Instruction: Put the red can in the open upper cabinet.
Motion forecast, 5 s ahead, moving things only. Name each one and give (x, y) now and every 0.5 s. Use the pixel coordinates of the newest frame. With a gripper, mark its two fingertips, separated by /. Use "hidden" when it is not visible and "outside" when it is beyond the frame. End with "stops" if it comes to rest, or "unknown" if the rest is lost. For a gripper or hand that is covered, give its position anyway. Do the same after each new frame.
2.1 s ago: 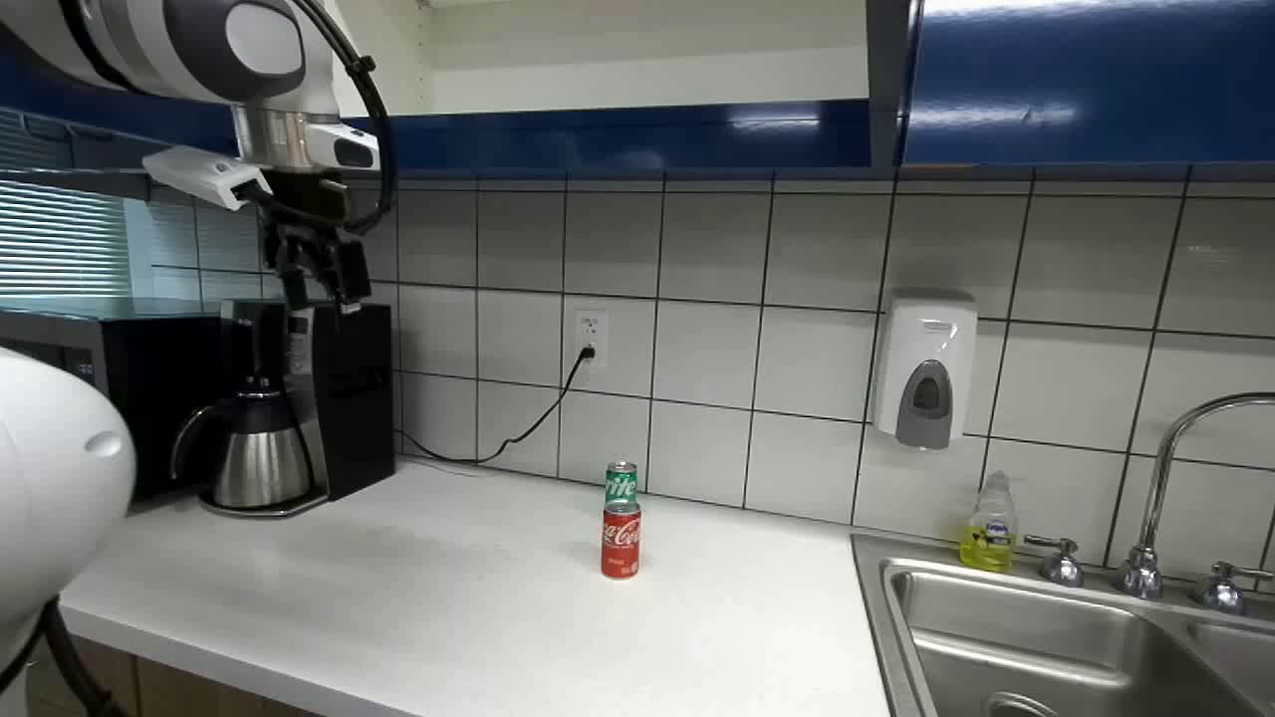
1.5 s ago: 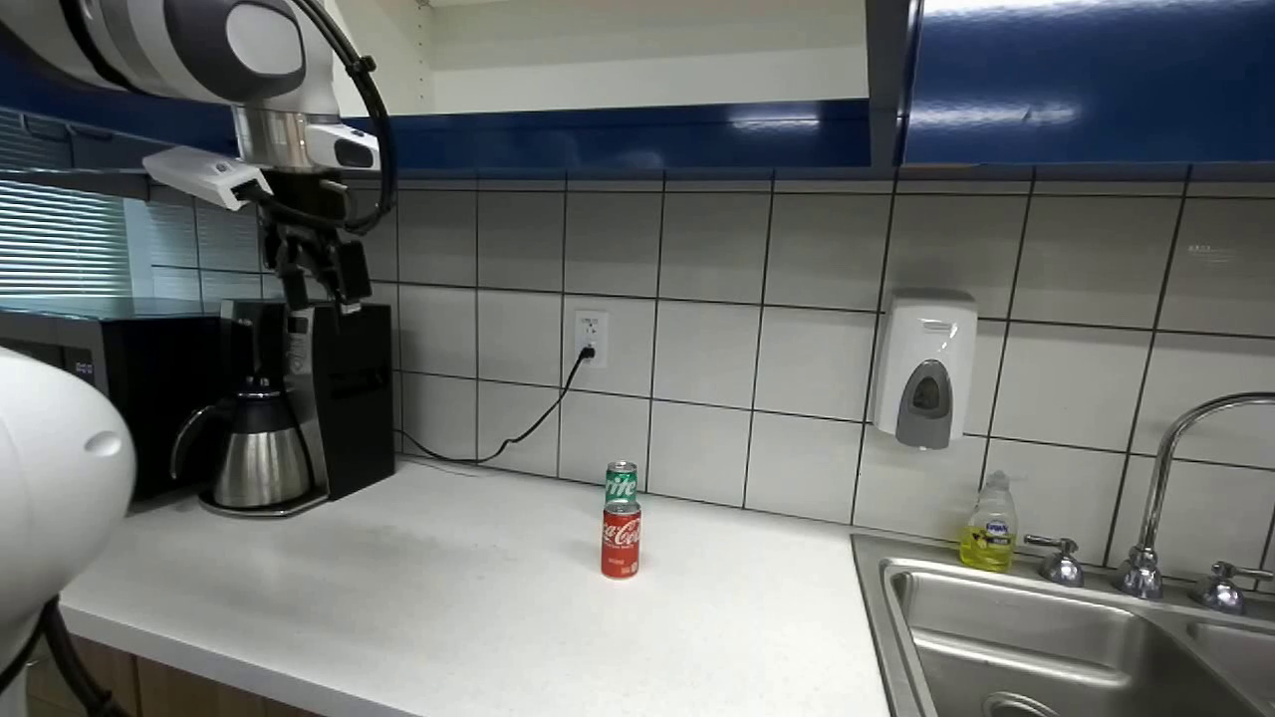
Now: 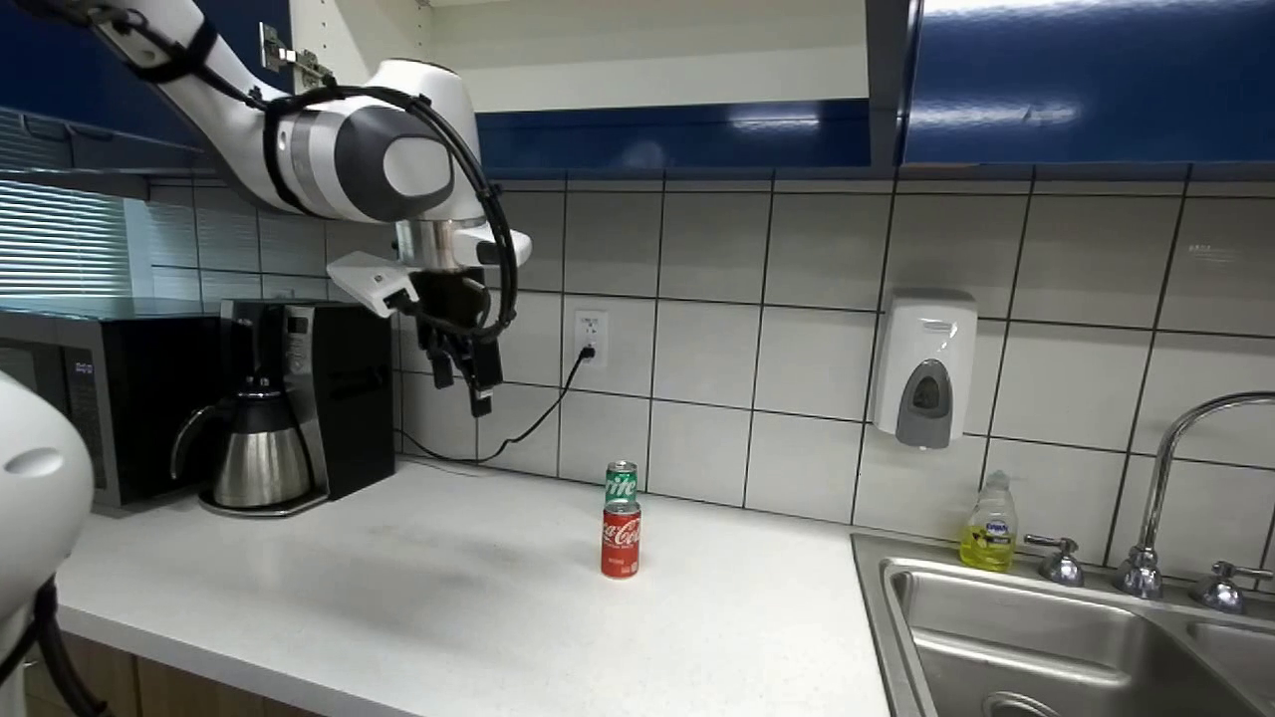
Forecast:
red Coca-Cola can: (620, 540) (620, 540) (620, 540) (620, 540) (620, 540) (620, 540) (620, 540) (620, 538) (615, 534) (588, 493) (546, 440)
gripper: (483, 412)/(444, 388) (540, 462)/(502, 434) (569, 526)/(525, 498) (609, 558)/(560, 536) (639, 560)/(591, 540) (642, 549)/(596, 532) (642, 541)/(596, 525) (639, 544)/(605, 532) (636, 541)/(606, 530) (610, 502)/(581, 492) (571, 446)/(540, 438)

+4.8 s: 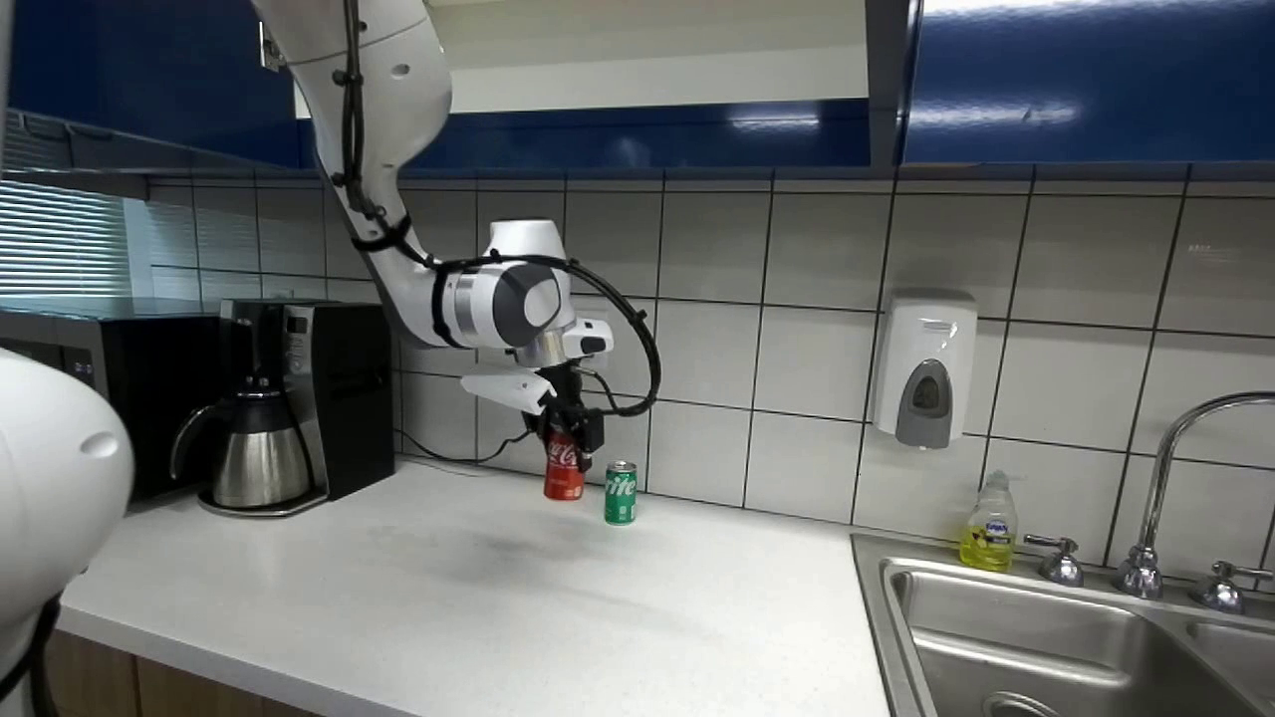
red Coca-Cola can: (566, 462) (517, 406) (470, 337) (427, 241) (418, 158) (415, 84) (432, 55) (454, 48) (471, 59) (489, 71) (501, 78)
gripper: (586, 470)/(555, 461) (538, 413)/(507, 405) (493, 342)/(459, 337) (453, 251)/(418, 249) (435, 160)/(400, 159) (442, 85)/(408, 86) (457, 55)/(425, 56) (479, 47)/(449, 49) (500, 48)/(472, 50) (513, 60)/(486, 61) (526, 71)/(501, 74)

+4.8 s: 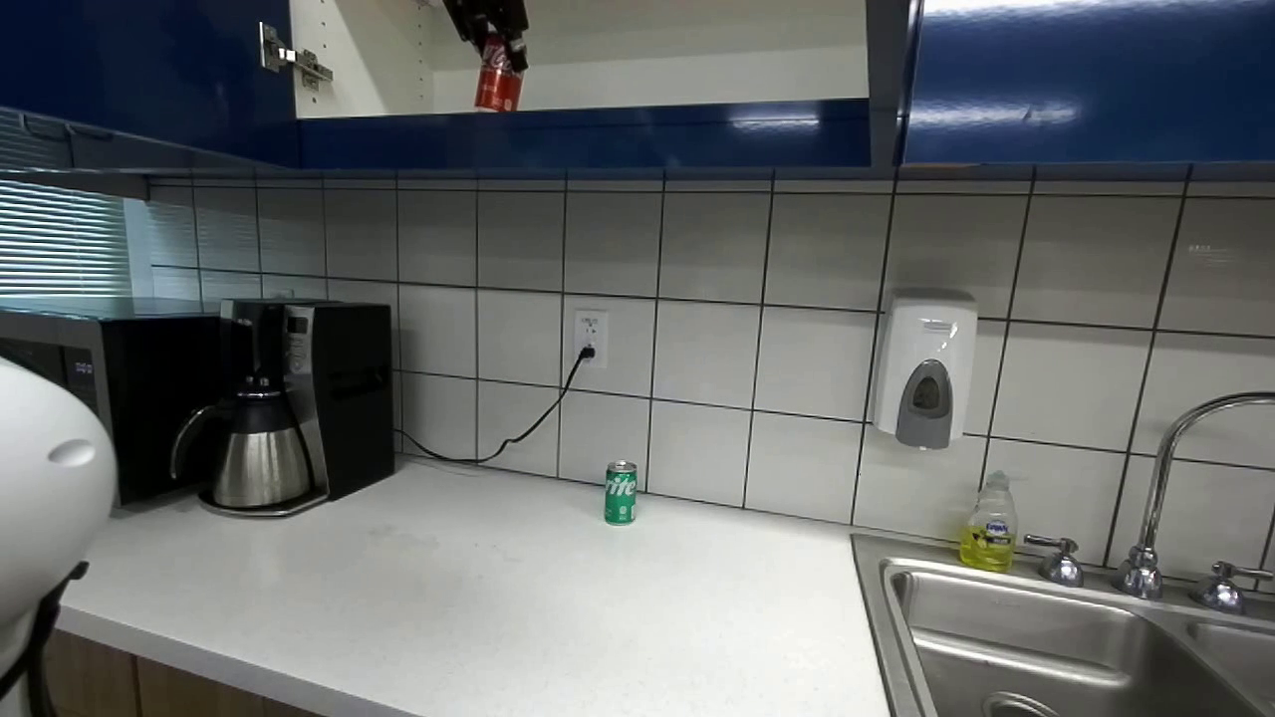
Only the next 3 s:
gripper: (524, 69)/(497, 72) (531, 66)/(497, 70) (529, 57)/(491, 61) (514, 48)/(475, 50) (485, 39)/(445, 41) (434, 60)/(391, 61) (393, 142)/(347, 136)

